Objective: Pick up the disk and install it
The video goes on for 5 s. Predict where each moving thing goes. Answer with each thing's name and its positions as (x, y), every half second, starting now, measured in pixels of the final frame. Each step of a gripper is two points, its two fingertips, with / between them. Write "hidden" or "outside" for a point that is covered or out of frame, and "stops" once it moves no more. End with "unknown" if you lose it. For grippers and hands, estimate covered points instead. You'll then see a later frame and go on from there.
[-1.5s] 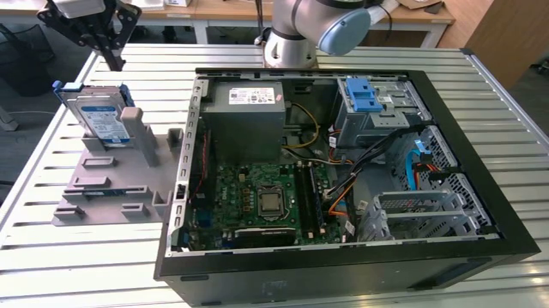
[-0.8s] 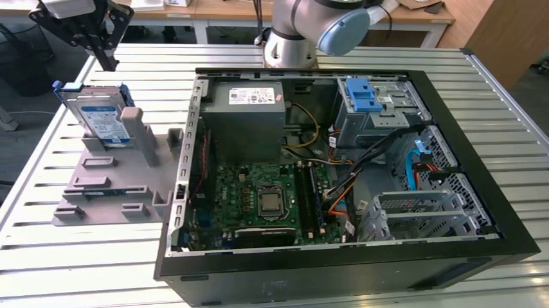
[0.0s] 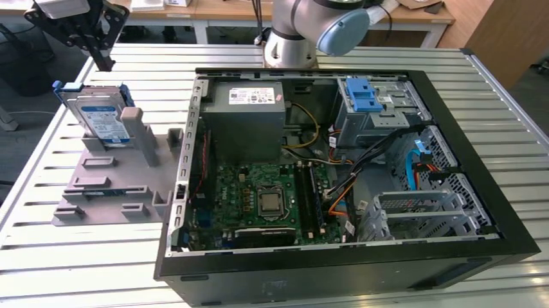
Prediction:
gripper: (111, 72)/(110, 72) (110, 72)/(110, 72) (109, 72)/(109, 72) (106, 72)/(105, 72) (101, 73)/(100, 73) (95, 73)/(95, 73) (90, 74)/(90, 74) (85, 74)/(84, 74) (79, 74)/(79, 74) (74, 75)/(74, 75) (70, 75)/(69, 75)

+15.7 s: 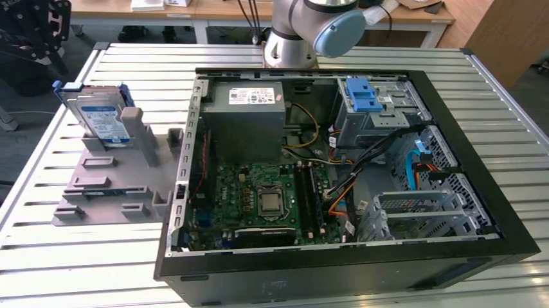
gripper: (64, 77)/(64, 77) (65, 77)/(65, 77) (65, 77)/(65, 78) (65, 78)/(65, 78) (66, 77)/(65, 79) (70, 73)/(61, 82) (73, 69)/(56, 85) (74, 68)/(56, 87) (75, 69)/(58, 88) (77, 73)/(60, 92) (78, 75)/(62, 94)

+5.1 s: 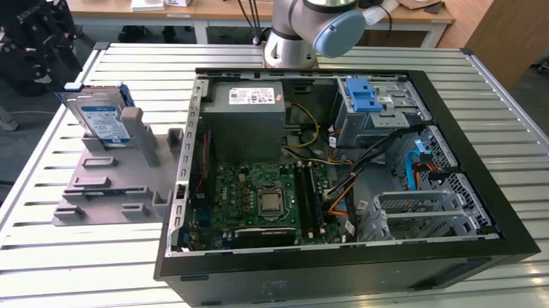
gripper: (78, 75)/(62, 94) (79, 77)/(63, 96) (79, 78)/(64, 97) (79, 79)/(65, 98) (81, 80)/(66, 99) (82, 81)/(67, 99) (82, 81)/(68, 100) (82, 82)/(69, 101) (82, 84)/(68, 103) (82, 87)/(69, 105) (84, 90)/(71, 108)

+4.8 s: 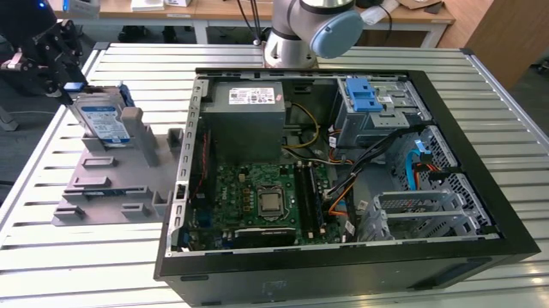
gripper: (84, 89)/(70, 107) (85, 91)/(72, 109) (84, 93)/(73, 108) (85, 94)/(74, 109) (86, 95)/(75, 111) (87, 97)/(76, 112) stops

